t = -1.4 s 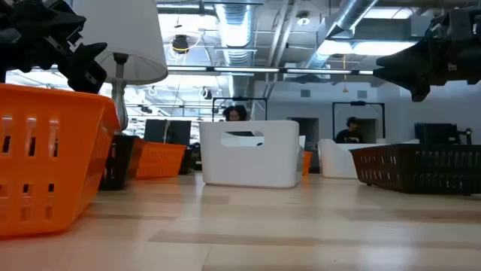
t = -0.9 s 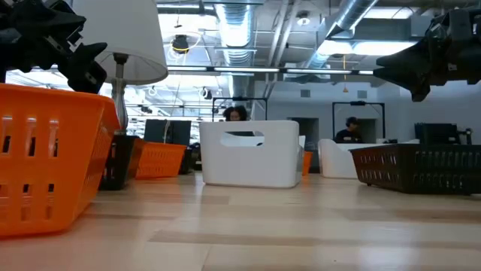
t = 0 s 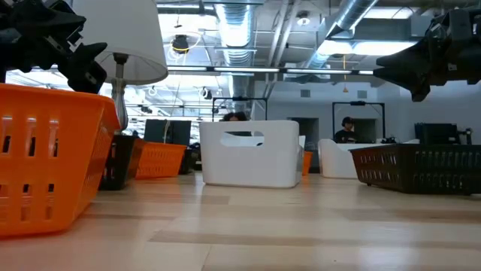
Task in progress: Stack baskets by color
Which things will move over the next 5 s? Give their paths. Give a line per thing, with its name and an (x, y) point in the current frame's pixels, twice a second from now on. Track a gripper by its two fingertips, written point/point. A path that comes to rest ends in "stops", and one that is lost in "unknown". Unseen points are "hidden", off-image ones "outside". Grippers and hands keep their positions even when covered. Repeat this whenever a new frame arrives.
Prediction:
robot's left gripper: (103, 45)/(84, 23) (103, 45)/(84, 23) (103, 44)/(84, 23) (115, 58)/(104, 36) (130, 51)/(126, 30) (126, 39)/(122, 20) (131, 26)/(126, 0) (155, 12)/outside (174, 34)/(175, 5) (187, 3)/outside outside
robot's right gripper: (376, 64)/(373, 75) (376, 64)/(373, 75) (376, 64)/(373, 75) (376, 64)/(373, 75) (376, 64)/(373, 75) (373, 68)/(372, 78) (373, 66)/(372, 77) (373, 64)/(373, 81) (376, 56)/(373, 76) outside/(382, 12) (392, 58)/(406, 64)

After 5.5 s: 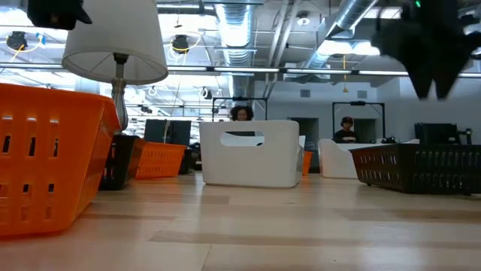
black slotted basket: (419, 169) (419, 169) (416, 168) (413, 168) (389, 100) (282, 54) (211, 75) (177, 106) (173, 123) (174, 136) (172, 150)
robot's left gripper: (90, 22)/outside (92, 37)/(100, 10) (102, 46)/(111, 24) (102, 47)/(111, 26) (97, 48)/(105, 27) (102, 47)/(112, 27) (108, 48)/(120, 29) (110, 48)/(124, 31) stops
robot's right gripper: (425, 101)/(445, 101) (449, 144)/(474, 145) (435, 162)/(458, 162) (429, 180)/(442, 180) (399, 113)/(400, 114) (281, 55)/(281, 56) (218, 85)/(218, 85) (188, 116)/(188, 116) (190, 134)/(192, 135) (187, 130)/(198, 138) (192, 123)/(205, 134)

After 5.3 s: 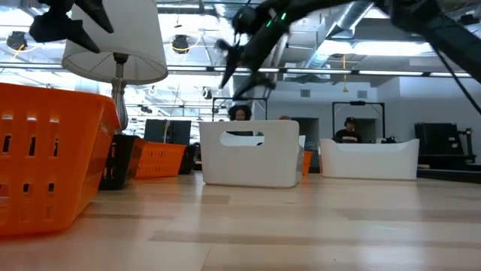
orange slotted basket: (156, 160) (156, 160) (156, 160) (156, 160) (155, 160) (161, 160) (198, 133) (242, 100) (286, 66) (287, 93) (289, 120)
white plastic bin with handles: (251, 154) (251, 154) (251, 154) (251, 154) (251, 154) (247, 141) (247, 142) (248, 147) (250, 153) stops
robot's left gripper: (98, 52)/(110, 34) (81, 58)/(93, 41) (78, 59)/(90, 42) (74, 62)/(86, 46) (76, 62)/(89, 47) (76, 63)/(90, 47) (77, 63)/(90, 47) (80, 62)/(93, 47) (85, 62)/(100, 49) (92, 61)/(108, 49) (95, 60)/(111, 48)
robot's right gripper: (220, 85)/(233, 96) (262, 16)/(276, 28) (163, 70)/(178, 77) (146, 127)/(148, 123) (152, 140)/(150, 135) (157, 165)/(154, 159) (157, 123)/(157, 123) (242, 43)/(242, 43) (293, 65)/(293, 65) (303, 99)/(303, 99) (300, 122)/(299, 122)

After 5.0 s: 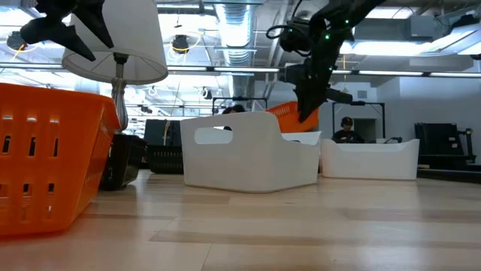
orange slotted basket: (289, 120) (289, 134) (289, 139) hidden hidden hidden hidden hidden hidden hidden hidden
robot's right gripper: (300, 122)/(299, 122) (301, 140)/(300, 140) (298, 140)/(296, 139) (298, 140)/(293, 139) (296, 127)/(287, 124) (293, 81)/(302, 88) (301, 91)/(323, 99) (329, 128)/(360, 131) (302, 146)/(331, 151) (294, 131)/(321, 139) (336, 108)/(344, 109)

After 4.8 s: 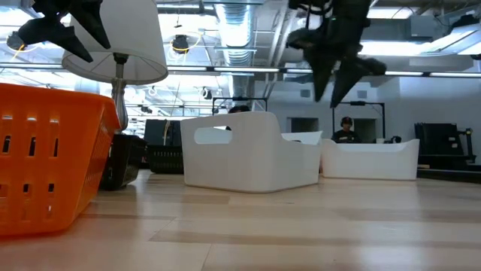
white plastic bin with handles: (368, 160) (368, 160) (370, 160) (370, 146) (328, 81) (287, 62) (258, 67) (251, 89) (250, 104) (248, 110) (247, 129)
robot's right gripper: (317, 103)/(334, 108) (346, 131)/(345, 130) (371, 161)/(369, 159) (383, 172)/(383, 172) (340, 96)/(340, 96) (315, 72)/(315, 72) (300, 105)/(300, 105) (297, 123)/(297, 123) (299, 133)/(299, 133) (303, 135)/(298, 134) (308, 134)/(295, 133)

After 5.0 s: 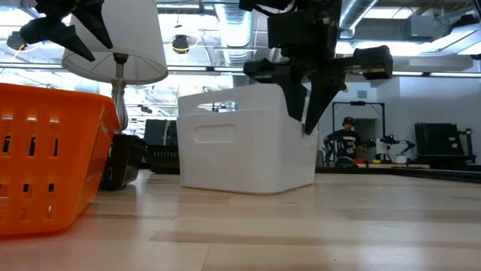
white plastic bin with handles: (247, 152) (247, 152) (247, 152) (247, 152) (247, 152) (247, 152) (227, 152) stops
white plastic bin with handles: (247, 129) (247, 131) (247, 132) (247, 132) (247, 132) (247, 132) (228, 135) stops
white plastic bin with handles: hidden hidden hidden hidden (472, 152) (412, 148) (386, 102) (395, 152) (395, 152) (398, 152) (405, 153)
robot's right gripper: (308, 134)/(295, 133) (349, 54)/(329, 66) outside/(446, 54) outside outside (468, 174)/(469, 175) (392, 113)/(406, 125) (404, 51)/(403, 80) (454, 101)/(413, 100) (419, 156)/(386, 150) (433, 174)/(415, 173)

